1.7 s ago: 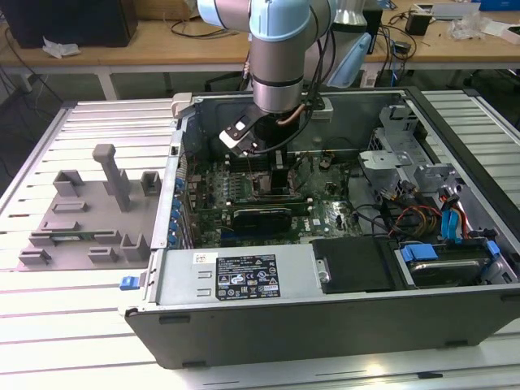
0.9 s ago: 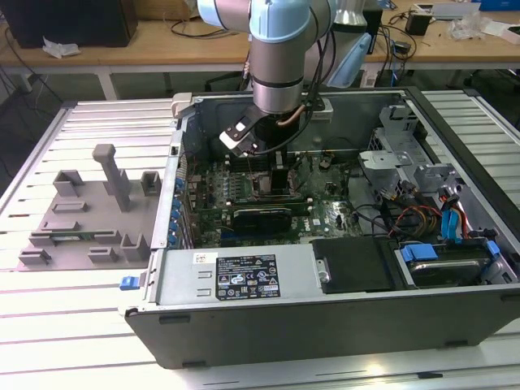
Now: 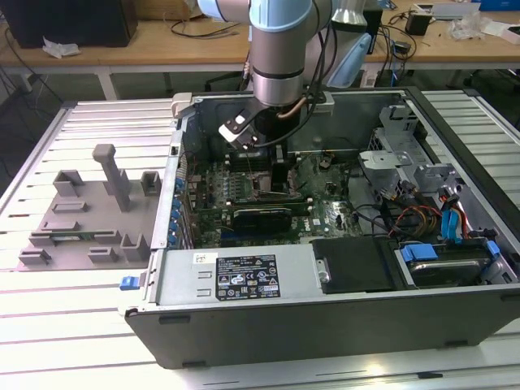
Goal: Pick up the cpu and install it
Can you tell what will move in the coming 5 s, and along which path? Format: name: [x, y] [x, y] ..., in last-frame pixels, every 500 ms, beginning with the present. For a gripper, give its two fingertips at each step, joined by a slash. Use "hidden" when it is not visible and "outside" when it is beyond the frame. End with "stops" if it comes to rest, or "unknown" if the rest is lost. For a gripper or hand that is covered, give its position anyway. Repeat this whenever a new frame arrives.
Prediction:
gripper: [277, 191]/[274, 173] [277, 191]/[274, 172] [276, 187]/[275, 177] [276, 183]/[275, 181] stops

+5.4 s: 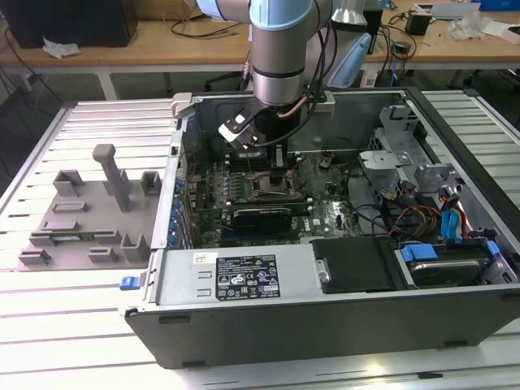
gripper: [276, 183]/[276, 183] [276, 183]/[276, 183] [276, 185]/[275, 180] [277, 189]/[275, 175] [277, 192]/[274, 174] stops

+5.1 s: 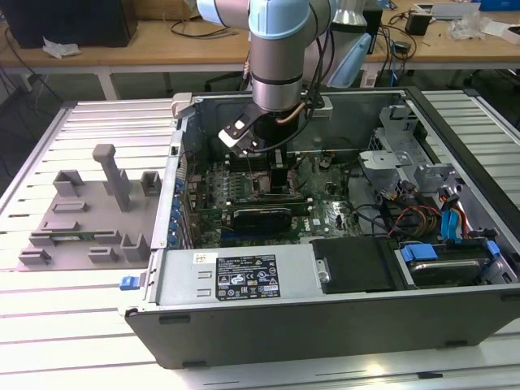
square silver CPU: [273, 184] [273, 184] [273, 184] [273, 184] [273, 184] [273, 184] [273, 184] [273, 184] [273, 180] [274, 173] [274, 173]

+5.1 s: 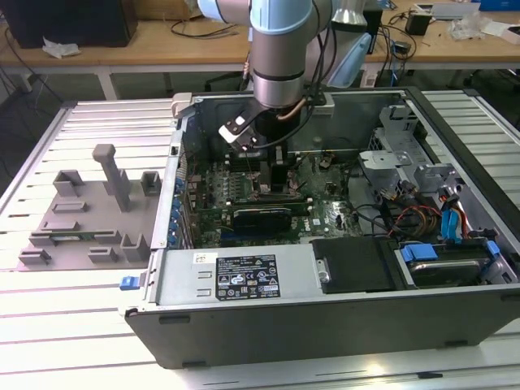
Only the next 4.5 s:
square silver CPU: [274, 173] [274, 173] [274, 173] [274, 173] [274, 173] [274, 174] [274, 177] [273, 180] [273, 183] [273, 185]
gripper: [277, 192]/[275, 174] [277, 188]/[275, 170] [277, 182]/[276, 164] [278, 181]/[276, 164] [278, 182]/[276, 164] [278, 184]/[277, 166] [279, 186]/[277, 168] [279, 187]/[277, 168] stops

